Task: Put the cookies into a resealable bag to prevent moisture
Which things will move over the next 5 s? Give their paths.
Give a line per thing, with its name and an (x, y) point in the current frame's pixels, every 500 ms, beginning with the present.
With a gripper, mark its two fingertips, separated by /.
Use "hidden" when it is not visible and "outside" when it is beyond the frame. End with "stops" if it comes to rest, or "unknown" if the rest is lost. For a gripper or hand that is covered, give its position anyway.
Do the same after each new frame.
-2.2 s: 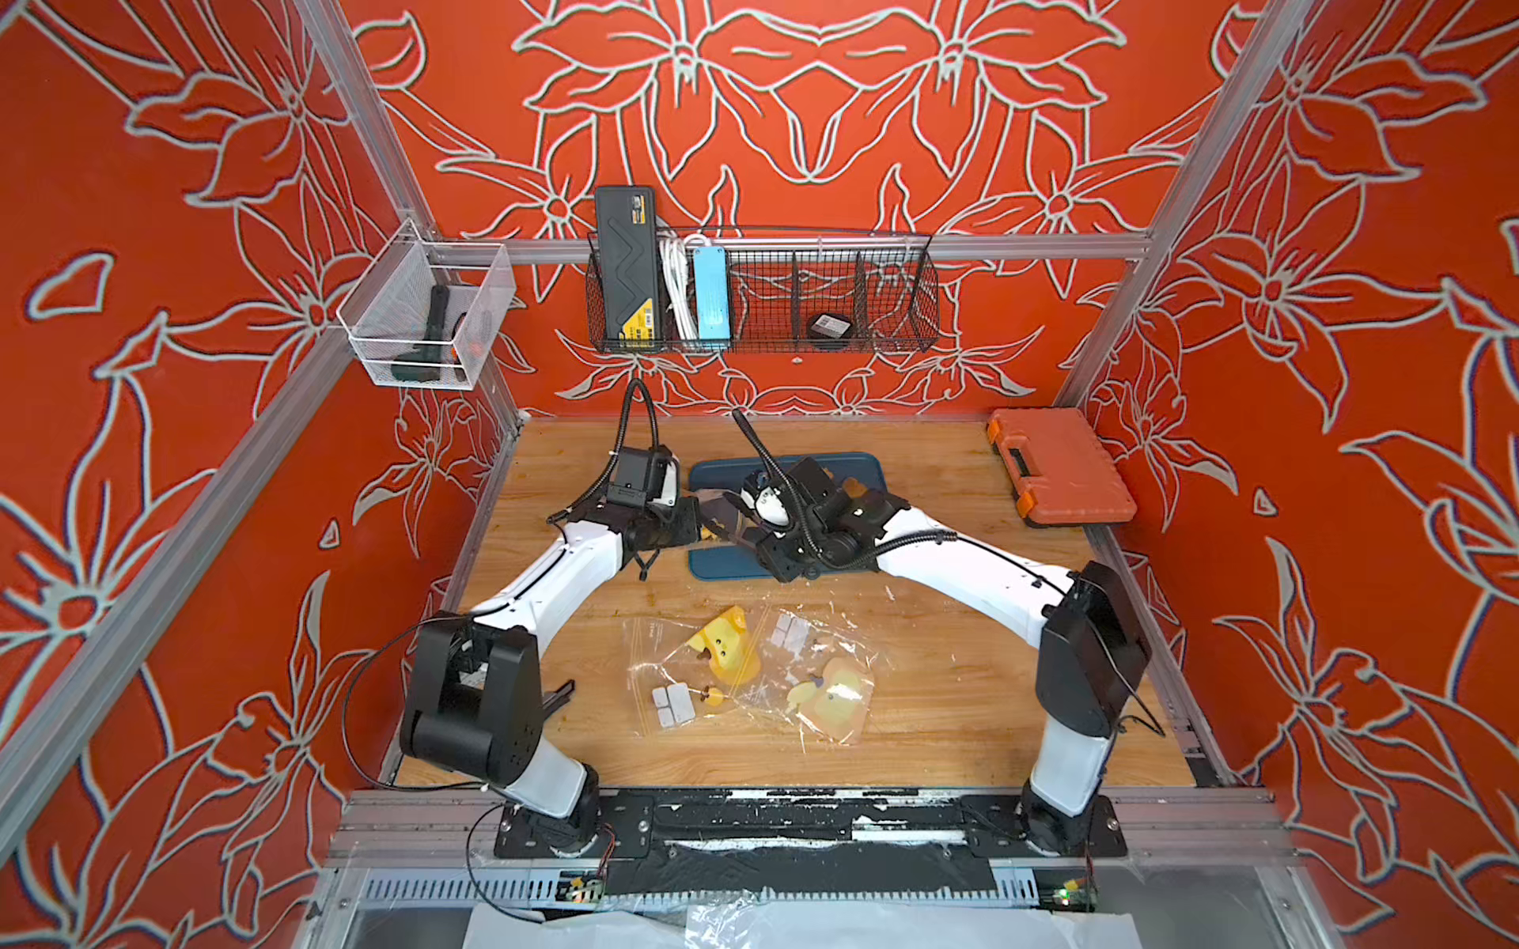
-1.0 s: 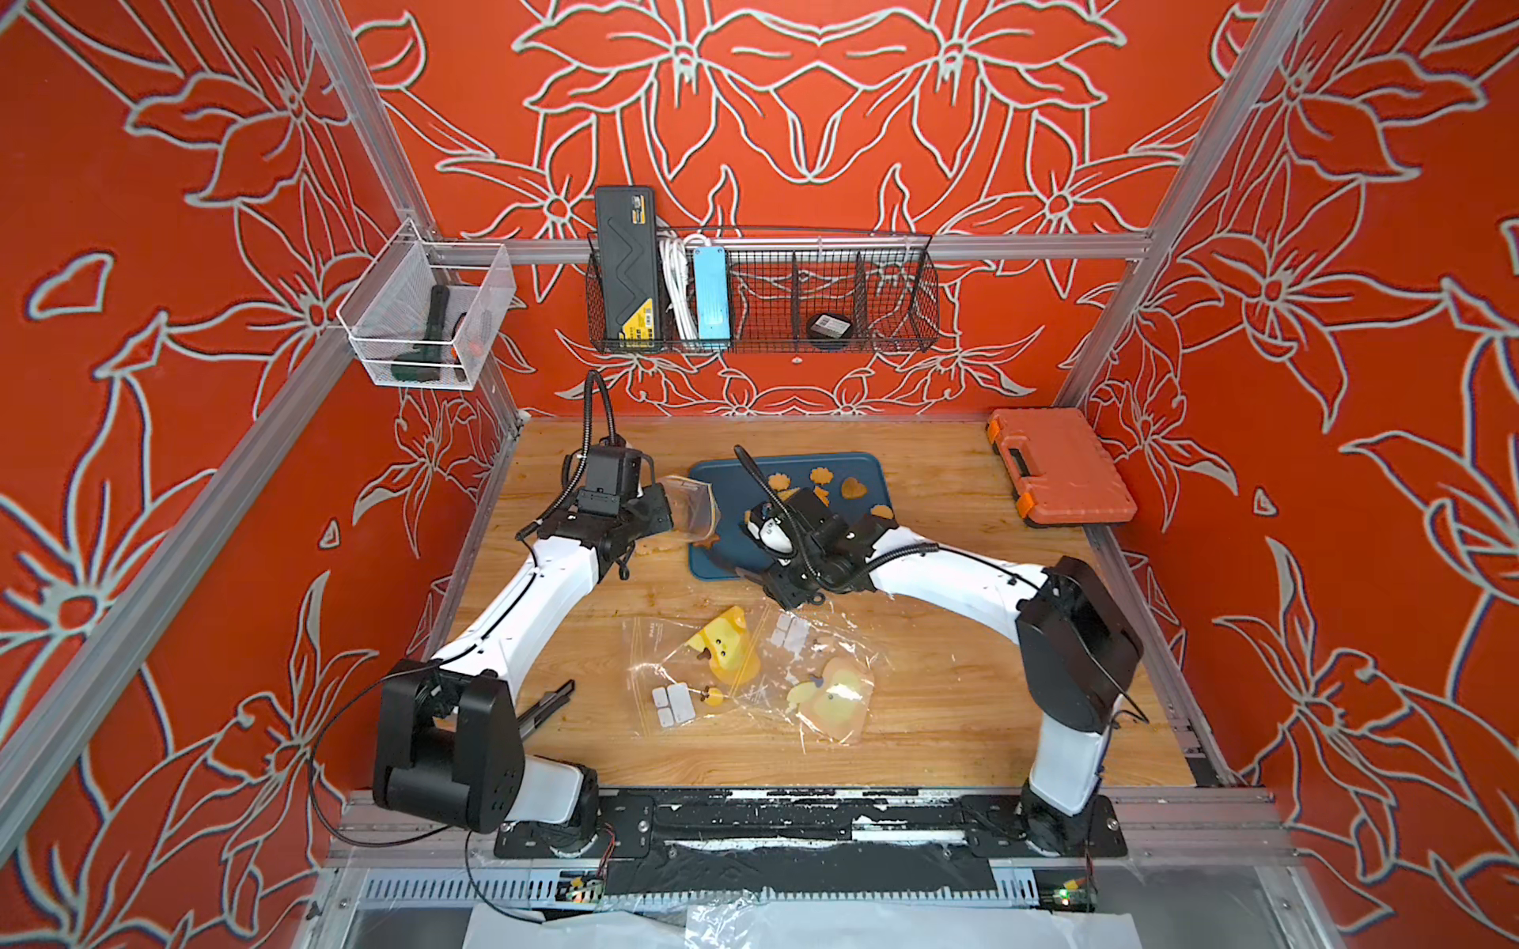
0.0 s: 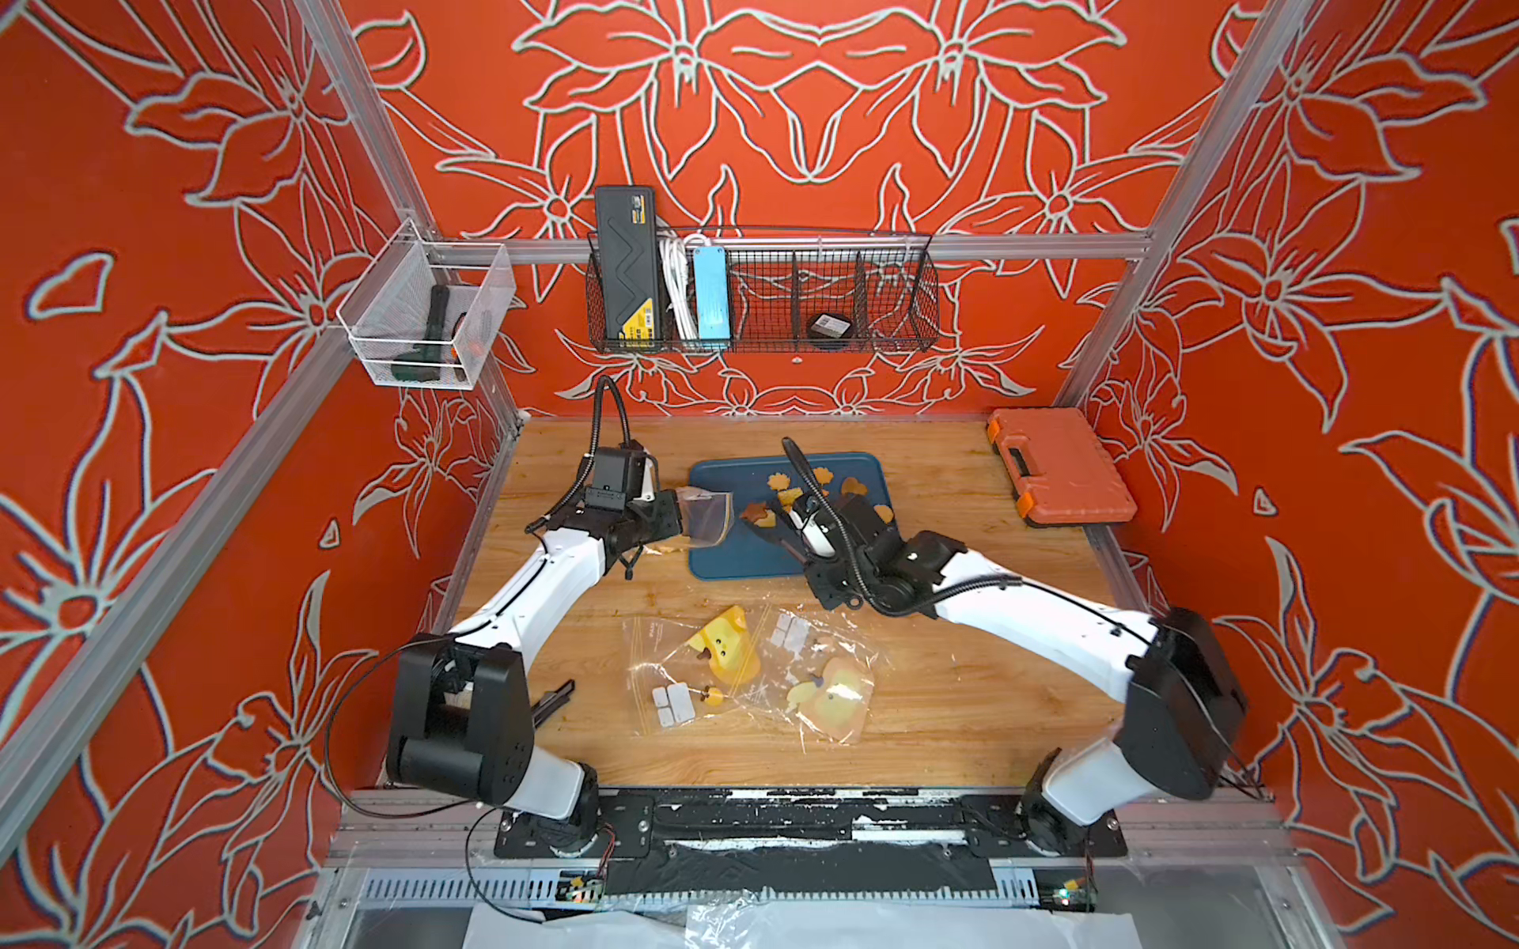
clear resealable bag: (695, 522) (700, 522) (703, 522) (705, 522) (698, 517) (688, 518) (725, 514) (807, 554) (863, 601) (851, 603) (826, 597)
black tongs: (800, 550) (781, 553) (752, 541) (788, 562) (857, 583) (884, 595) stops
brown cookie: (757, 515) (724, 517) (705, 515) (703, 529) (694, 526) (685, 536) (707, 542) (796, 575) (870, 611) (865, 612) (843, 608)
left gripper: (681, 503)/(681, 512) (688, 505)/(688, 515) (691, 505)/(691, 515) (691, 505)/(691, 515) (687, 500)/(687, 510) (683, 495)/(683, 505) (720, 491)/(720, 500) (797, 528)/(795, 536) (850, 569)/(845, 576) (836, 573)/(830, 580) (818, 567)/(811, 576)
right gripper: (805, 572)/(821, 560) (788, 574)/(805, 560) (752, 558)/(769, 543) (795, 581)/(809, 567) (856, 602)/(876, 592) (876, 610)/(901, 603) (896, 597)/(905, 581) (936, 604)/(933, 579) (961, 622)/(957, 594) (952, 624)/(945, 597) (944, 624)/(937, 596)

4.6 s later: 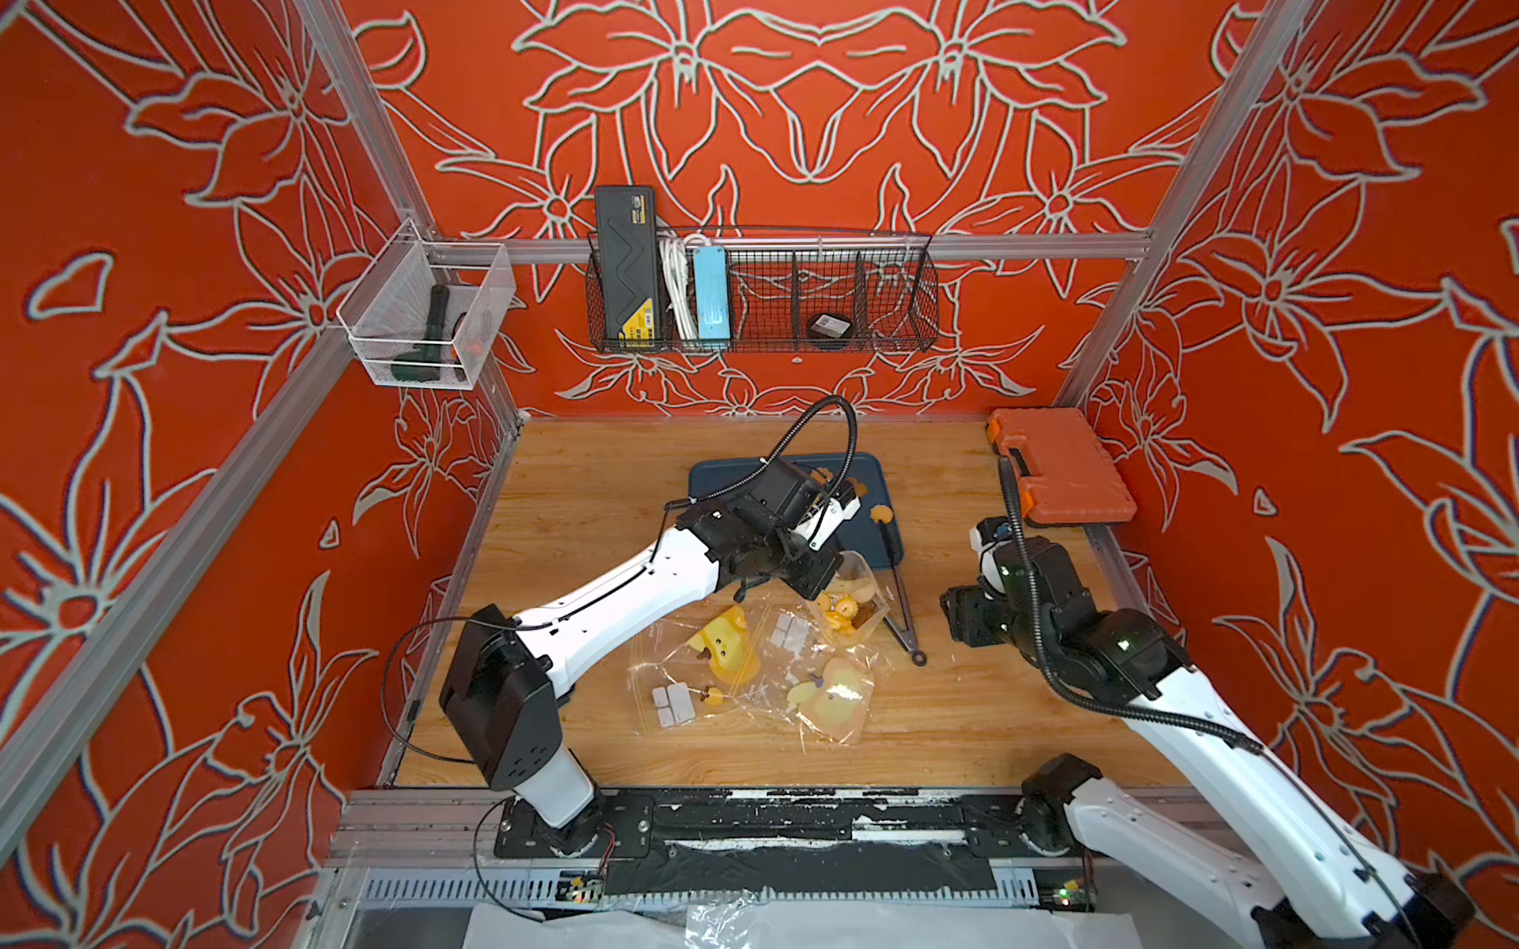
clear resealable bag: (847, 603) (821, 595) (814, 595) (811, 588) (807, 572) stops
brown cookie: (864, 612) (838, 607) (828, 609) (825, 606) stops
left gripper: (833, 574)/(826, 581) (814, 565)/(807, 574) (810, 564)/(803, 573) (798, 557)/(791, 568) (777, 541)/(768, 560) (758, 538)/(747, 561) (749, 550)/(737, 574) (769, 546)/(764, 572) (771, 543)/(766, 564) (772, 541)/(767, 556) (774, 539)/(769, 548)
right gripper: (949, 624)/(942, 598) (942, 624)/(935, 595) (904, 626)/(896, 597) (854, 618)/(844, 600) (850, 588)/(842, 575) stops

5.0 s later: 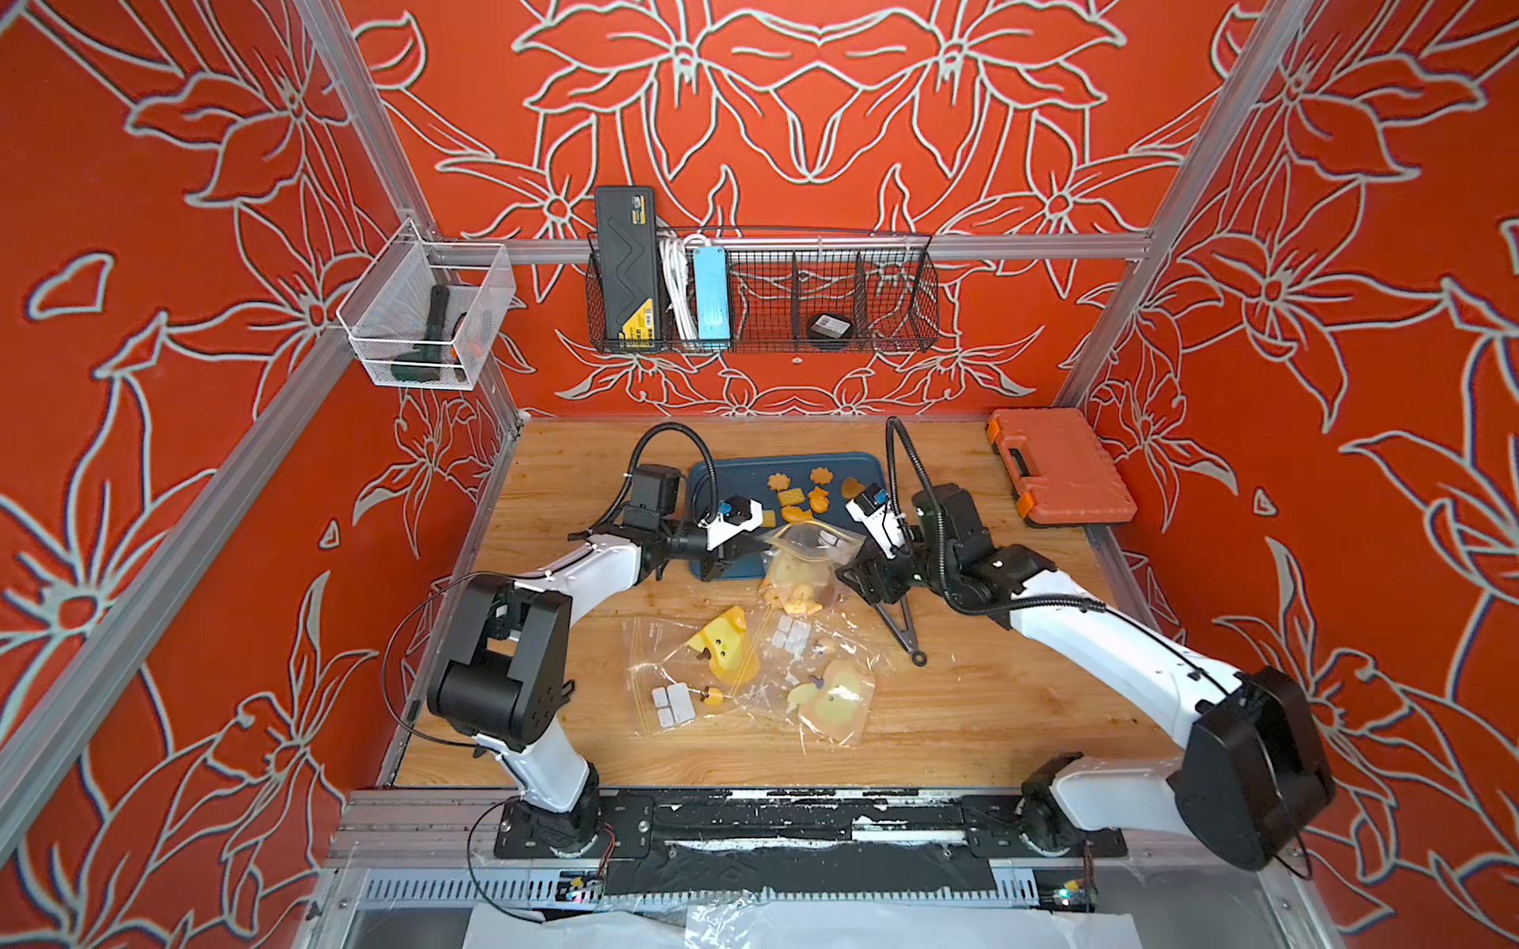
right gripper: (843, 579)/(835, 569) (844, 565)/(838, 557) (845, 553)/(840, 546) (850, 560)/(848, 552) (855, 568)/(855, 558) (857, 574)/(859, 562) (847, 559)/(852, 550) (844, 556)/(849, 547) (838, 550)/(843, 541) stops

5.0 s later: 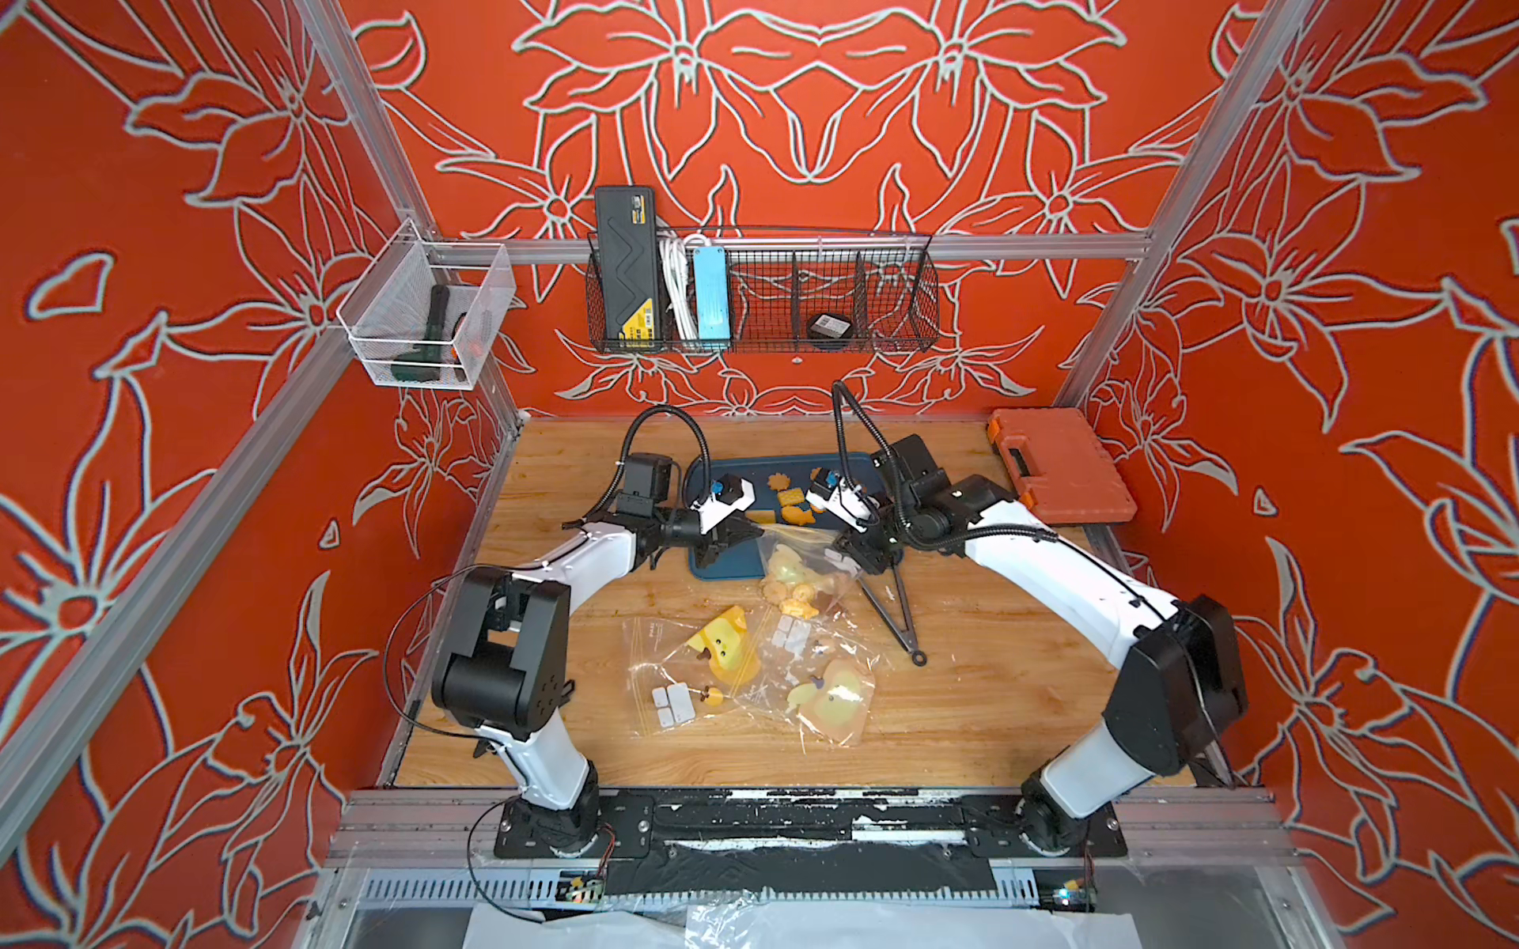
right gripper: (831, 548)/(835, 539) (821, 545)/(825, 535) (810, 542)/(815, 532) (796, 540)/(800, 530) (785, 537)/(790, 528) (776, 535)/(781, 526) (775, 535)/(780, 526) (793, 536)/(798, 527) (821, 546)/(826, 536) (854, 555)/(859, 546) (851, 557)/(856, 547)

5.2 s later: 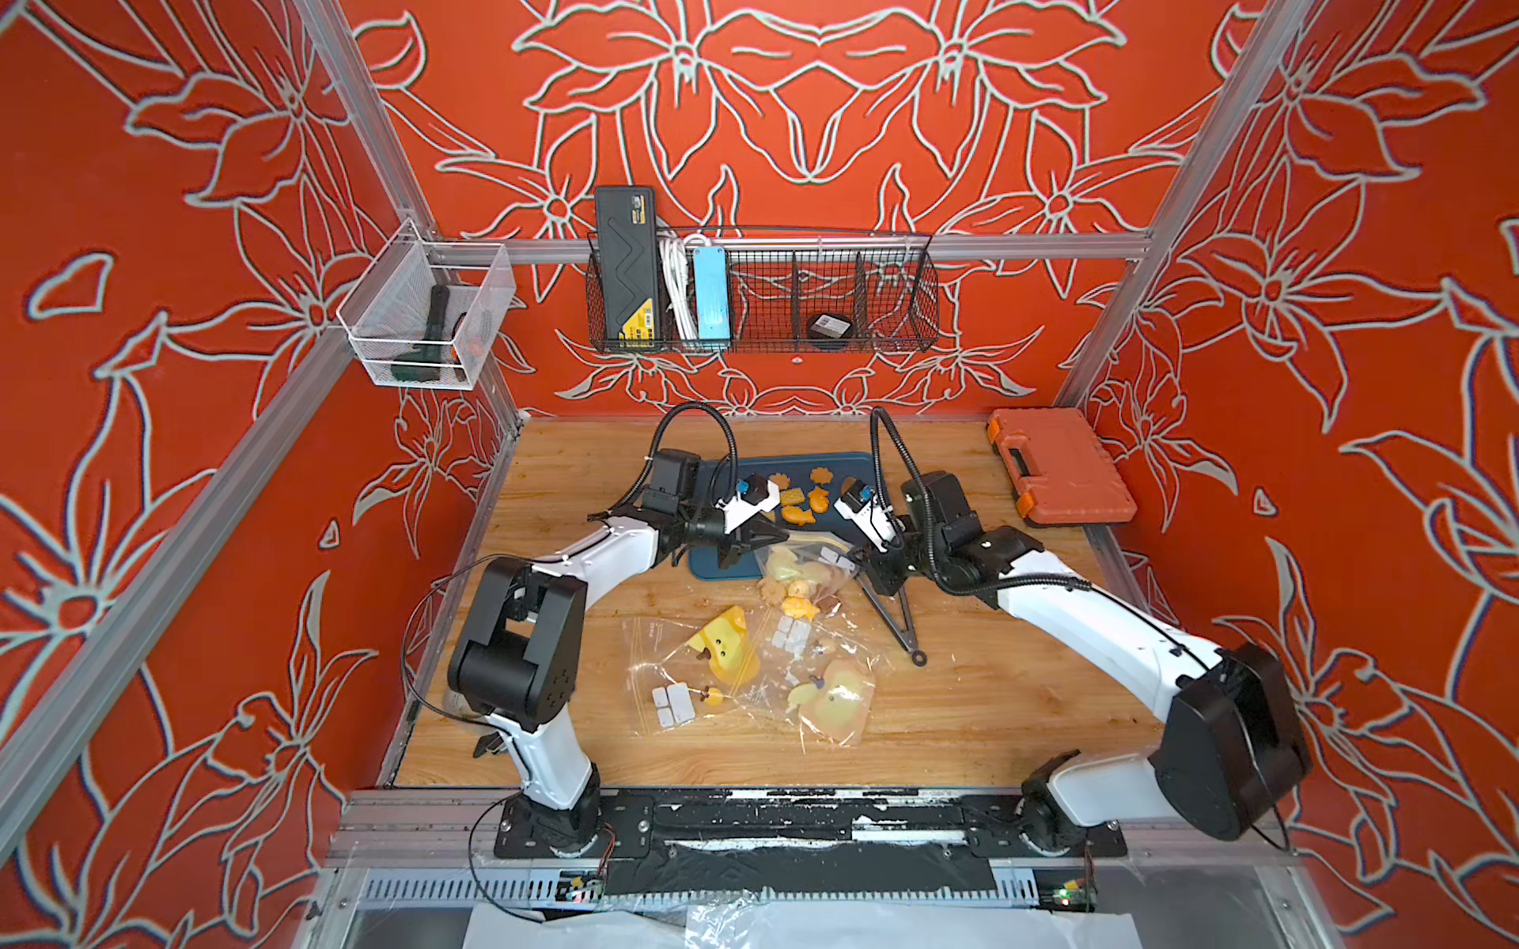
right gripper: (850, 558)/(854, 548) (851, 556)/(856, 547) (853, 552)/(857, 543) (839, 550)/(844, 541) (830, 548)/(835, 538) (826, 546)/(830, 537) (822, 544)/(827, 534) (818, 540)/(823, 531) (811, 536)/(816, 526) (804, 534)/(808, 524) (797, 532)/(802, 522)

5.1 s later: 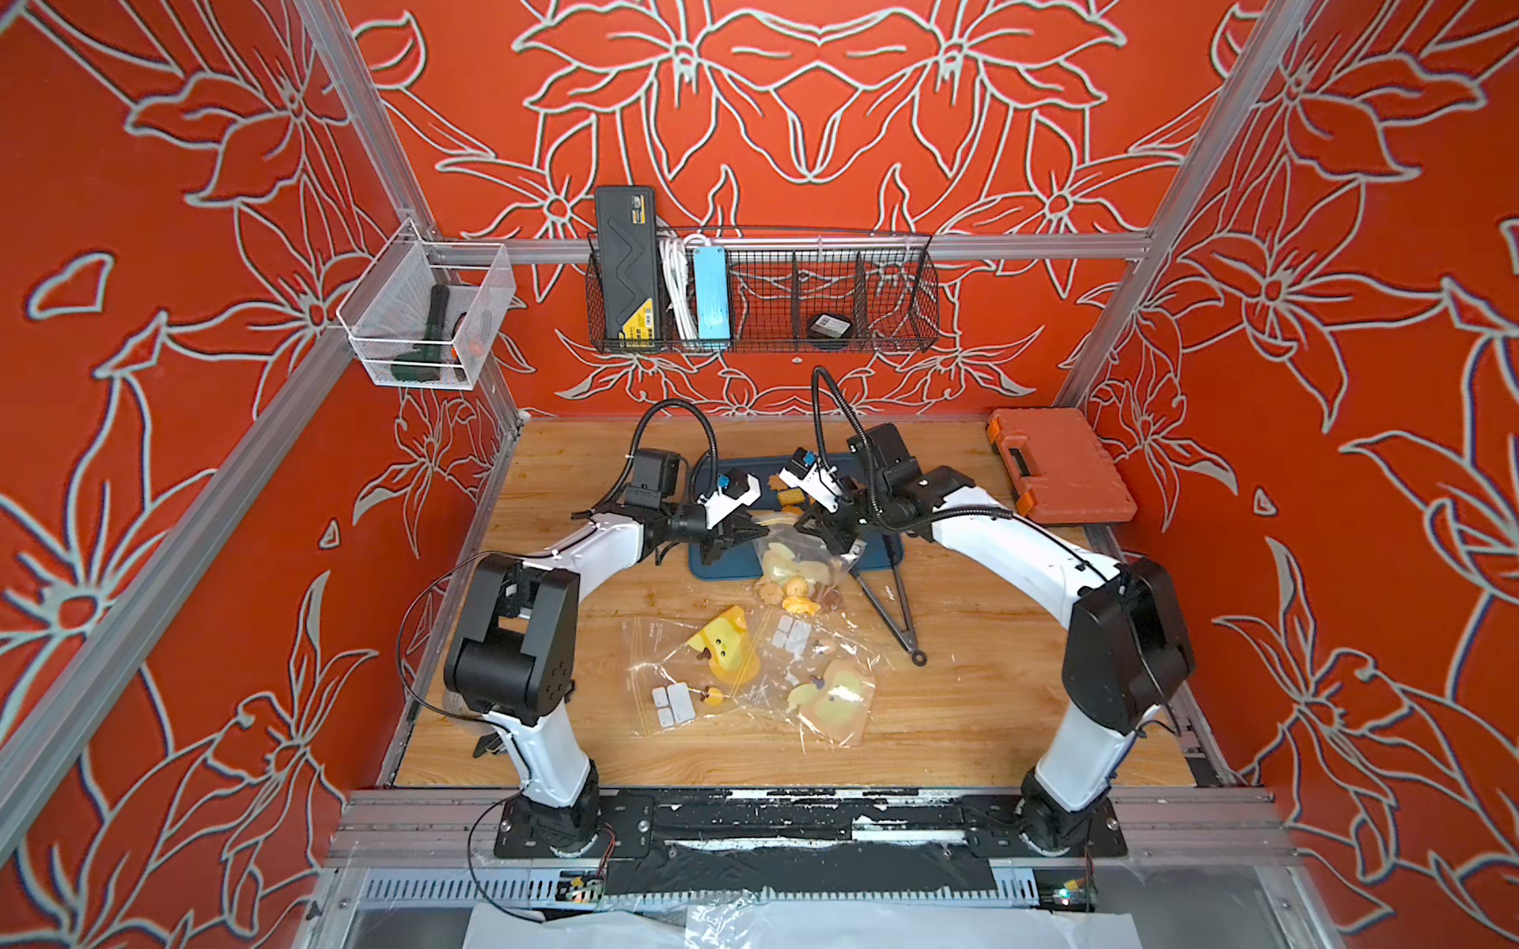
right gripper: (795, 531)/(800, 522) (788, 531)/(793, 522) (781, 530)/(786, 521) (774, 528)/(779, 518) (774, 530)/(779, 520) (791, 541)/(797, 531) (816, 552)/(823, 543) (836, 551)/(841, 541) (849, 554)/(853, 544) stops

